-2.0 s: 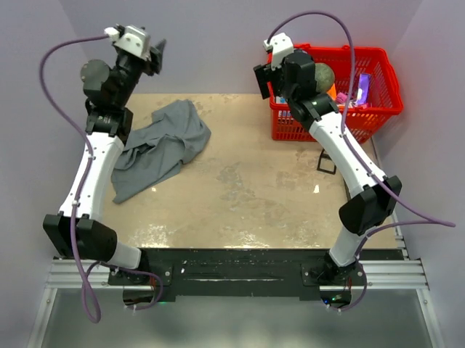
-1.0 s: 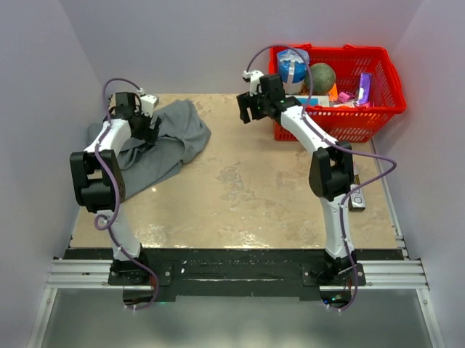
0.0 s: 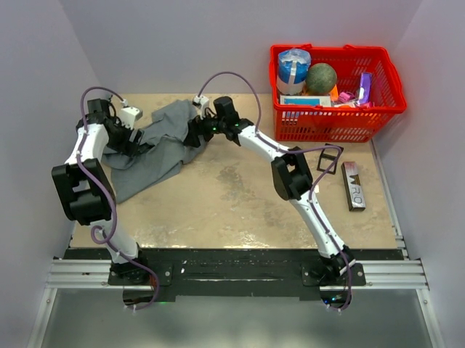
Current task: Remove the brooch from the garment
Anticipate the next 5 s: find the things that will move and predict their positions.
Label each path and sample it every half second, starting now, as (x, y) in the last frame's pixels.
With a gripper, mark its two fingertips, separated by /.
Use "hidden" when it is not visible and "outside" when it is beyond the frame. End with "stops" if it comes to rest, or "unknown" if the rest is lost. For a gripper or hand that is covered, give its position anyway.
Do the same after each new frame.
grey button-up shirt: (151, 147) (151, 147) (152, 147) (153, 147) (169, 150) (187, 160) (193, 165) stops
robot's left gripper: (118, 145)/(136, 154) (122, 135)/(137, 144) (136, 138)/(142, 143) (140, 107)/(140, 107) (187, 76)/(187, 76) (176, 99)/(188, 110) (134, 131)/(150, 136) (133, 143)/(148, 147) (139, 152)/(150, 155) (149, 152)/(149, 152) (139, 126)/(139, 126)
robot's right gripper: (183, 144)/(193, 134) (184, 143)/(185, 142) (188, 144)/(188, 144) (191, 137)/(191, 137) (209, 121)/(216, 115) (234, 95)/(247, 85) (200, 137)/(211, 126) (183, 130)/(194, 120) (184, 132)/(193, 126) (187, 130)/(192, 127) (195, 125)/(195, 125)

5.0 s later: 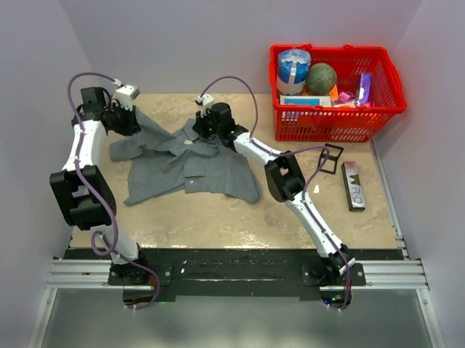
grey button-up shirt: (191, 162) (194, 162) (198, 172) (202, 183) (202, 183) (202, 183) (206, 156) (212, 147) (217, 146) (219, 152) (220, 153)
small round brooch: (188, 142) (193, 141) (198, 158) (205, 171) (206, 171) (206, 171) (206, 150) (208, 138) (210, 140) (217, 148) (222, 151)
robot's left gripper: (140, 129)/(140, 129) (132, 117)/(132, 117) (138, 147)/(138, 147) (134, 129)/(144, 133) (129, 143)/(141, 146) (127, 151)/(139, 153) (138, 156)/(147, 158) (140, 131)/(149, 134) (153, 129)/(161, 136) (159, 127)/(167, 132) (126, 130)/(140, 132)
robot's right gripper: (194, 127)/(194, 127) (207, 98)/(210, 95) (240, 160)/(240, 160) (237, 137)/(242, 129) (221, 148)/(230, 138) (226, 145)/(227, 145) (227, 103)/(227, 103) (231, 90)/(231, 89) (235, 80)/(235, 79) (241, 94)/(241, 94) (250, 98)/(250, 98)

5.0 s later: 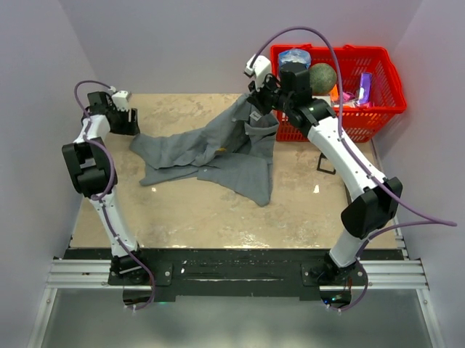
grey button-up shirt: (220, 153) (221, 156) (215, 143) (194, 107) (175, 85) (153, 84) (178, 116) (219, 150) (228, 163) stops
small round brooch: (222, 151) (224, 155) (221, 143) (209, 115) (191, 99) (176, 106) (197, 131) (220, 142) (227, 147) stops
robot's left gripper: (125, 130)/(139, 132) (140, 141)/(140, 141) (125, 104)/(125, 104) (63, 24)/(63, 24) outside outside outside (128, 62)/(132, 63) (146, 149)/(157, 153) (158, 200)/(166, 202) (161, 217)/(164, 217)
robot's right gripper: (250, 98)/(250, 98) (250, 103)/(250, 103) (250, 86)/(250, 85) (251, 60)/(251, 60) (245, 40)/(245, 39) (240, 24)/(240, 24) (254, 73)/(255, 73) (272, 90)/(272, 90) (266, 98)/(266, 98) (259, 103)/(259, 103) (260, 98)/(260, 98)

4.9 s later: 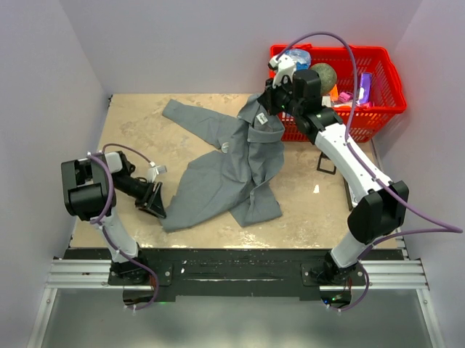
grey button-up shirt: (227, 162) (224, 155) (206, 129) (189, 108) (204, 141) (217, 175) (210, 174) (209, 156) stops
small round brooch: (225, 147) (224, 137) (213, 97) (207, 72) (213, 111) (223, 143) (226, 142) (225, 124) stops
robot's left gripper: (160, 216)/(165, 216) (155, 183)/(155, 183) (109, 105)/(109, 105) (56, 39)/(56, 39) (55, 52)/(56, 52) (126, 141)/(126, 141) (136, 119)/(136, 119) (120, 99)/(134, 104) (110, 139)/(131, 143) (127, 154)/(144, 155) (120, 149)/(140, 150)
robot's right gripper: (260, 99)/(260, 99) (260, 96)/(261, 96) (269, 75)/(270, 75) (295, 50)/(296, 50) (315, 81)/(315, 81) (280, 142)/(280, 142) (285, 163)/(285, 163) (273, 132)/(276, 131) (268, 148)/(280, 136) (255, 200)/(256, 180) (254, 217)/(249, 199)

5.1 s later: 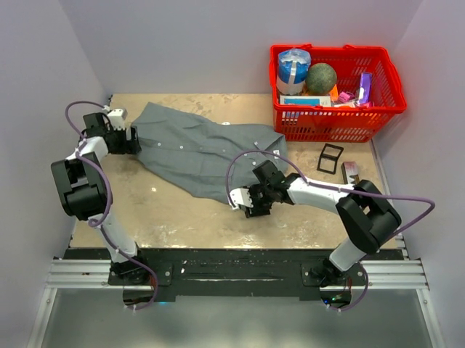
grey button-up shirt: (209, 156) (214, 165) (200, 186) (200, 186) (200, 186) (199, 190) (196, 197) stops
small round brooch: (225, 124) (228, 133) (217, 144) (217, 144) (217, 144) (217, 144) hidden hidden hidden hidden hidden
robot's left gripper: (120, 148)/(140, 149) (136, 155)/(136, 155) (112, 179)/(124, 184) (124, 128)/(142, 133) (125, 132)/(144, 136) (167, 124)/(181, 130) (197, 136)/(205, 142) (202, 143)/(206, 152) (205, 144)/(207, 151) (209, 146)/(211, 152) (213, 150)/(213, 153)
robot's right gripper: (253, 213)/(249, 199) (264, 212)/(264, 212) (278, 210)/(273, 195) (238, 148)/(239, 133) (228, 153)/(231, 139) (224, 158)/(224, 158) (221, 159)/(221, 159) stops

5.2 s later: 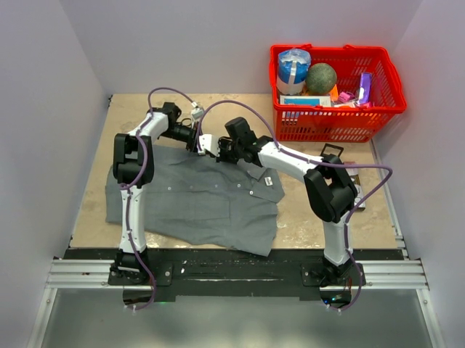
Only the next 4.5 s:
robot's right gripper: (219, 157)/(219, 156) (220, 156)/(220, 156) (223, 156)/(223, 156) (224, 152)/(226, 145) (218, 154)/(222, 145) (218, 153)/(219, 150) stops

